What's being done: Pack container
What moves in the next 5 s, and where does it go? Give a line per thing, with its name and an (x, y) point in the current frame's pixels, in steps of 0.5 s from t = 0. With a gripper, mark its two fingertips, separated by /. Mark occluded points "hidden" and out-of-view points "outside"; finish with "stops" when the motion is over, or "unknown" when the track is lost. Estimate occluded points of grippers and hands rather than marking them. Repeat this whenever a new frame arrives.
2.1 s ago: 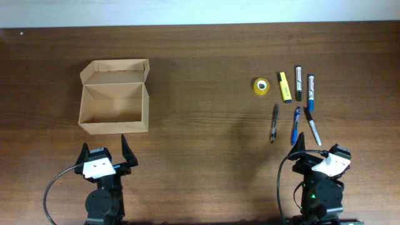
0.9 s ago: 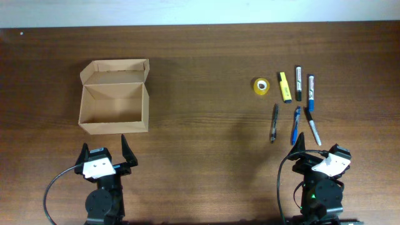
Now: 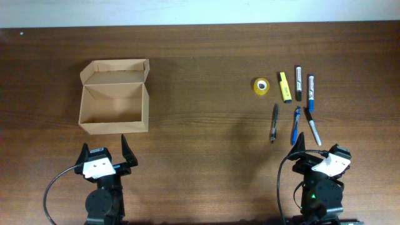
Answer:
open cardboard box: (114, 97) (114, 97) (114, 97) (115, 99) (116, 100) (118, 100) (150, 69) (178, 76) (198, 95) (202, 93) (203, 92)
left gripper: (85, 144)/(123, 134) (88, 135)/(124, 129) (100, 104)/(128, 109) (113, 94)/(135, 100) (127, 93)/(143, 95) (142, 92)/(153, 90) (178, 72)/(190, 70) (205, 79)/(216, 78) (223, 94)/(232, 94) (228, 93)/(237, 93) (211, 64)/(226, 62)

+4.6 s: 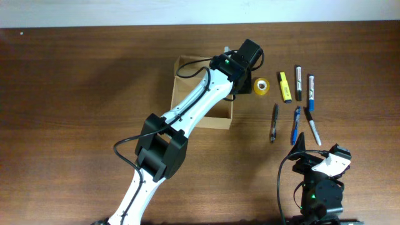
left gripper: (229, 92)/(238, 92) (208, 59)/(225, 57) (154, 37)/(174, 33) (77, 31)/(98, 23) (69, 33)/(88, 25) stops
right gripper: (302, 133)/(337, 144) (302, 133)/(337, 144) (299, 132)/(334, 142) (290, 122)/(323, 128) (269, 82)/(291, 83) (261, 78)/(280, 79) (259, 82)/(277, 84) (261, 85)/(274, 87) (263, 84)/(271, 86) (265, 81)/(273, 83) (267, 78)/(275, 80)

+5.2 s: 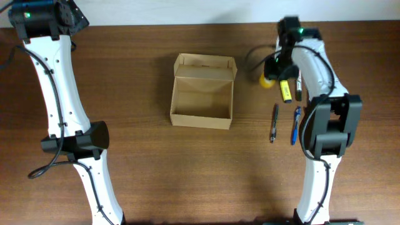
yellow tape roll: (267, 79) (217, 76) (198, 94) (203, 109) (207, 111) stops
yellow highlighter: (285, 87) (285, 87) (285, 87) (285, 87) (285, 87) (285, 87) (285, 87) (284, 84) (281, 70) (255, 48) (205, 76)
right gripper: (267, 77)/(276, 79) (218, 74)/(225, 80) (199, 91)/(205, 97) (201, 102)/(210, 108) (210, 82)/(221, 89) (243, 55)/(256, 58) (273, 79)/(286, 79) (281, 86)/(289, 85) (278, 72)/(286, 71) (253, 52)/(261, 50) (209, 83)/(213, 76)

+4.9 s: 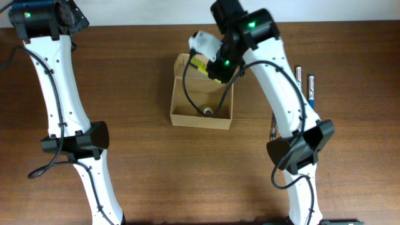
yellow highlighter: (206, 70) (204, 102) (208, 109) stops
white marker with black cap: (299, 83) (299, 83) (299, 83) hidden (299, 83) (299, 83) (297, 83) (295, 85) (260, 52) (220, 60) (196, 102)
right gripper: (209, 77)/(214, 71) (207, 106)/(210, 100) (209, 113)/(212, 105) (218, 82)/(224, 72) (287, 64)/(298, 62) (296, 79)/(308, 79) (292, 90)/(301, 90) (291, 92)/(298, 92) (264, 65)/(270, 62) (230, 73)/(235, 68) (208, 105)/(211, 99)

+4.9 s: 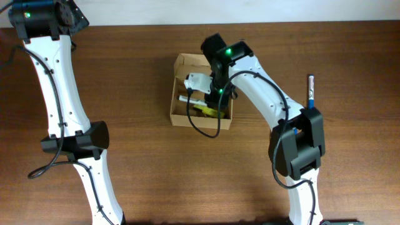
white marker with blue cap: (311, 92) (311, 92) (311, 92) (311, 92) (311, 92) (311, 92) (310, 92) (294, 67) (209, 53) (203, 90) (197, 112)
right gripper: (208, 108)/(211, 102) (208, 94)/(214, 87) (221, 82)/(229, 74) (283, 73)/(294, 72) (311, 83)/(323, 85) (308, 95)/(317, 96) (306, 101)/(313, 102) (294, 77)/(301, 76) (222, 65)/(227, 59) (214, 98)/(218, 92) (211, 106)/(216, 98)

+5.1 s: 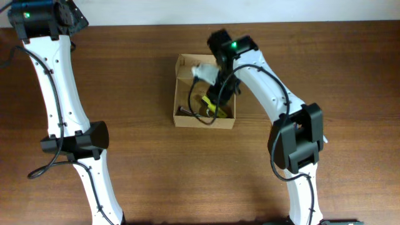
dark gray pen: hidden hidden (274, 123) (274, 123) (274, 123) (272, 121) hidden (207, 95) (205, 99) (202, 105) (199, 111)
right gripper: (211, 104)/(217, 95) (258, 101)/(268, 98) (289, 102)/(303, 103) (277, 116)/(289, 117) (269, 127)/(278, 128) (269, 124)/(275, 125) (248, 100)/(253, 98) (221, 96)/(224, 92) (236, 97)/(241, 94) (272, 93)/(280, 92) (308, 89)/(319, 90)

